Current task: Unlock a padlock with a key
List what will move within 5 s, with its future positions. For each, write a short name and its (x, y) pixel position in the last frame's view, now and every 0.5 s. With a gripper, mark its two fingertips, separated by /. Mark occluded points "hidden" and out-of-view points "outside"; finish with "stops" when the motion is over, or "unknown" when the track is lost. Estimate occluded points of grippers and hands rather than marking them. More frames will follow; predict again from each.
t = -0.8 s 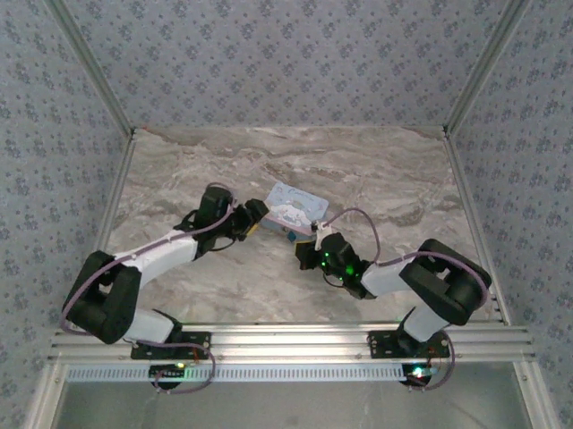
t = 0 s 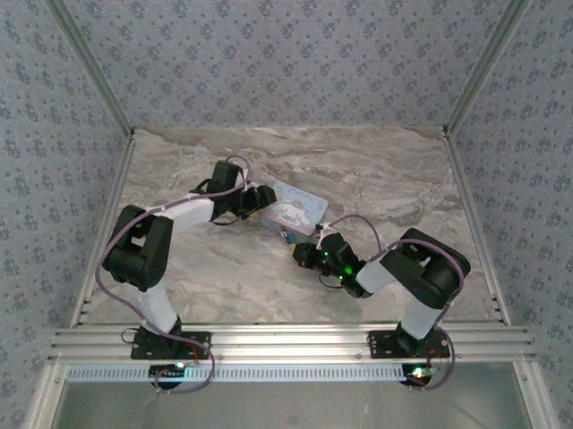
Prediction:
small blue padlock: (288, 237) (288, 240) (288, 241) (288, 239) (289, 239) (290, 238) (288, 240) (287, 240) (292, 238) (302, 245) (313, 256)
small silver key: (293, 246) (287, 247) (283, 248) (284, 246) (284, 244) (285, 244) (283, 245) (281, 244) (286, 242) (296, 250) (308, 262)
robot's left gripper: (261, 207)/(275, 199) (263, 210)/(273, 204) (260, 220)/(270, 215) (260, 224)/(270, 219) (260, 225)/(270, 219) (260, 225)/(270, 219) (260, 225)/(270, 220) (260, 225)/(269, 220) (260, 225)/(269, 220) (257, 227)/(269, 220) (235, 216)/(253, 206)
robot's right gripper: (292, 248)/(293, 248) (294, 239)/(303, 240) (300, 222)/(311, 222) (302, 236)/(312, 233) (289, 240)/(299, 236) (287, 234)/(296, 232) (288, 233)/(294, 232) (292, 234)/(293, 233) (297, 232)/(297, 232) (306, 230)/(306, 230) (316, 233)/(316, 232)

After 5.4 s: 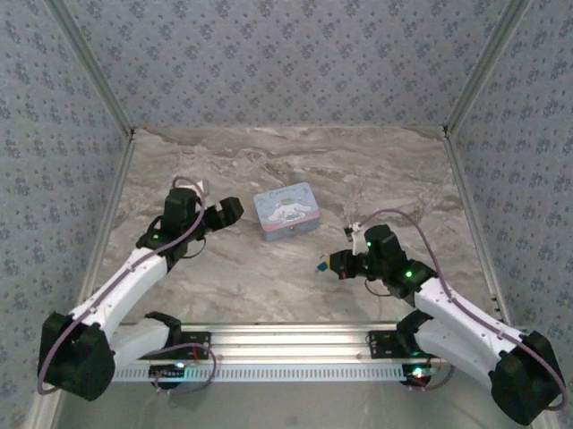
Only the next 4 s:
small blue padlock: (322, 265) (325, 285) stops
small silver key: (317, 271) (320, 292) stops
robot's left gripper: (215, 213)/(237, 203) (207, 213)/(231, 203) (207, 213)/(231, 203) (207, 213)/(231, 203) (190, 206)/(217, 196) (149, 208)/(183, 200) (145, 223)/(178, 215) (156, 211)/(188, 207) (160, 204)/(190, 201)
robot's right gripper: (327, 259)/(327, 259) (329, 280)/(329, 280) (326, 278)/(327, 278) (325, 274)/(329, 275) (339, 236)/(349, 237) (379, 211)/(411, 215) (383, 211)/(415, 212) (385, 200)/(416, 201) (384, 202)/(415, 203)

